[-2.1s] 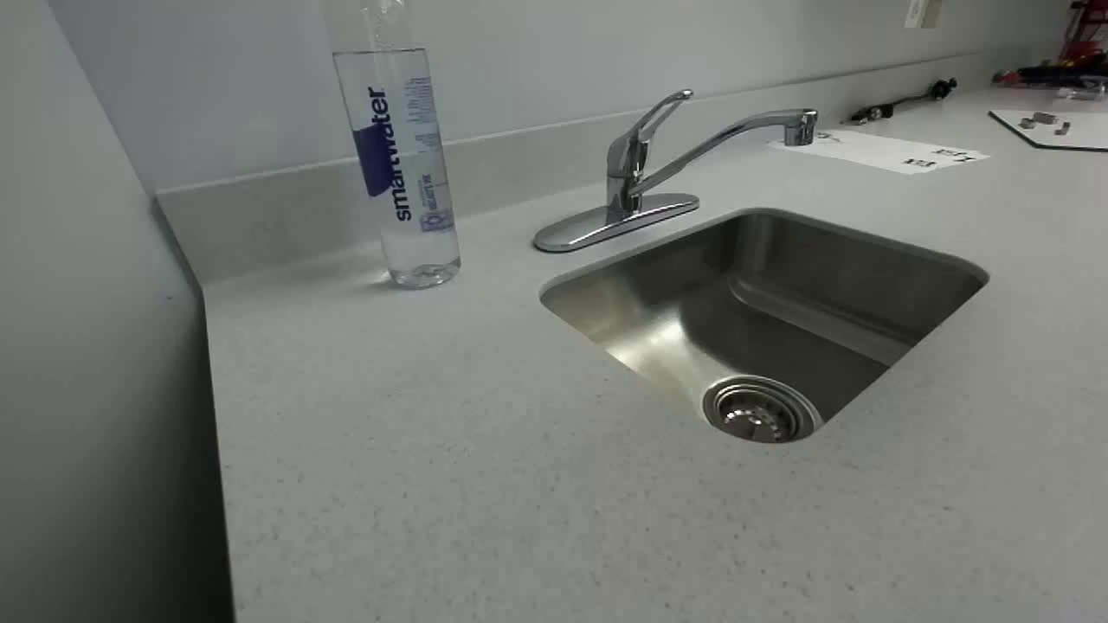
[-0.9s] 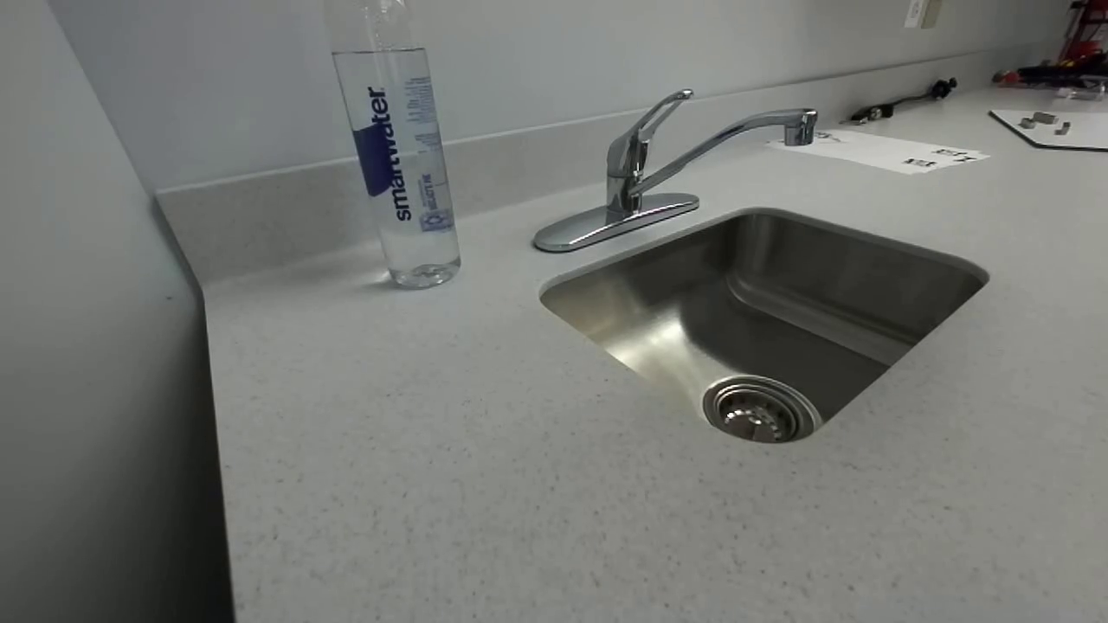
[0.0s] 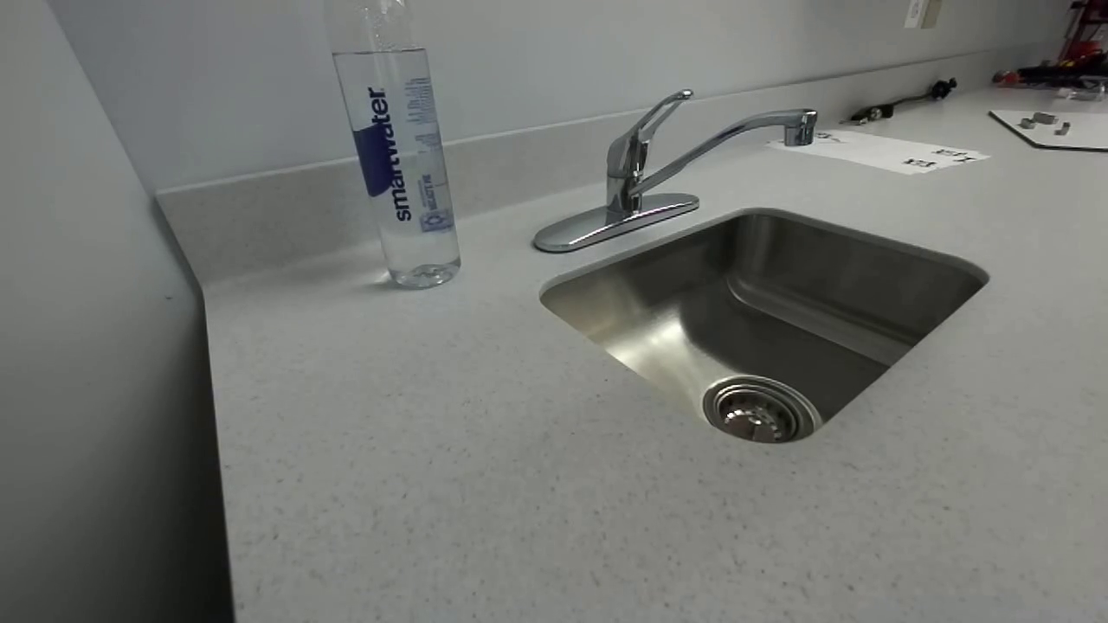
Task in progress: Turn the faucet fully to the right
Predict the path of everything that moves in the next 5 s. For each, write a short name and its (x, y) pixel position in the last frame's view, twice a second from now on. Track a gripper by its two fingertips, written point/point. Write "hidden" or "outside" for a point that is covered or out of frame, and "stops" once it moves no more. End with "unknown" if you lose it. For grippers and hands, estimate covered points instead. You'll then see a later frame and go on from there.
chrome faucet spout: (729, 142) (729, 142) (729, 142) (729, 142) (729, 142) (729, 142) (726, 144) (715, 146) (696, 149) (679, 151) (679, 151)
gripper: outside (1075, 32)/(1014, 55) (949, 84)/(888, 105) (887, 112)/(824, 132) (845, 120)/(783, 139) (817, 129)/(771, 140) (795, 140)/(786, 142) (780, 150)/(779, 150) (744, 163)/(744, 164) (652, 162)/(651, 162) (639, 150)/(638, 150)

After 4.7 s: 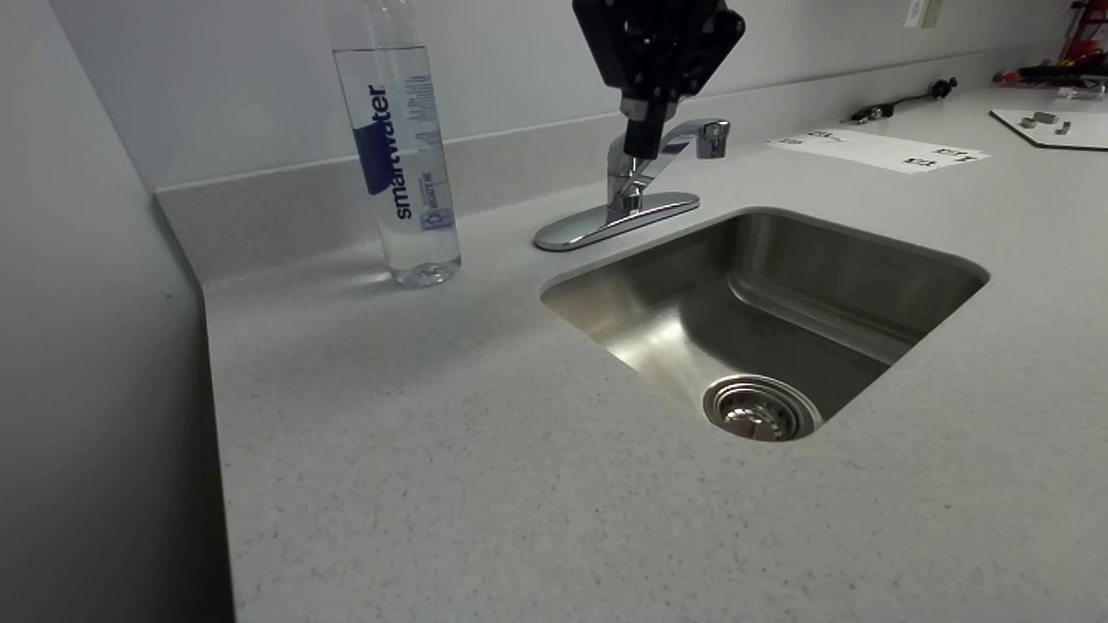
chrome faucet spout: (679, 151) (679, 151) (679, 151) (680, 150) (701, 148) (726, 143) (729, 140) (733, 136) (734, 133) (722, 133) (709, 132)
gripper: (640, 158)/(639, 158) (642, 142)/(641, 142) (651, 125)/(650, 125) (672, 136)/(671, 136) (705, 155)/(704, 155) (751, 150)/(750, 150) (775, 144)/(774, 144) (785, 139)/(784, 139) (784, 132)/(783, 132) (768, 133)/(768, 133) (750, 131)/(749, 131)

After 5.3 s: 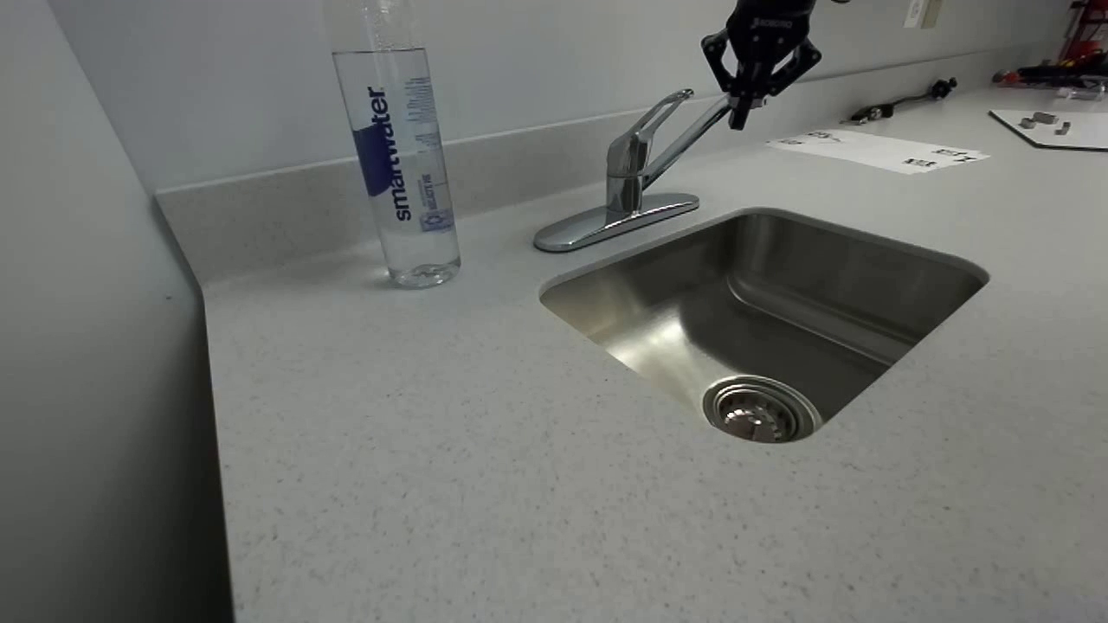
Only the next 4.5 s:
gripper: (736, 129)/(735, 129) (717, 126)/(716, 126) (716, 125)/(716, 125) (759, 96)/(758, 96) (842, 2)/(841, 2) outside outside outside outside outside

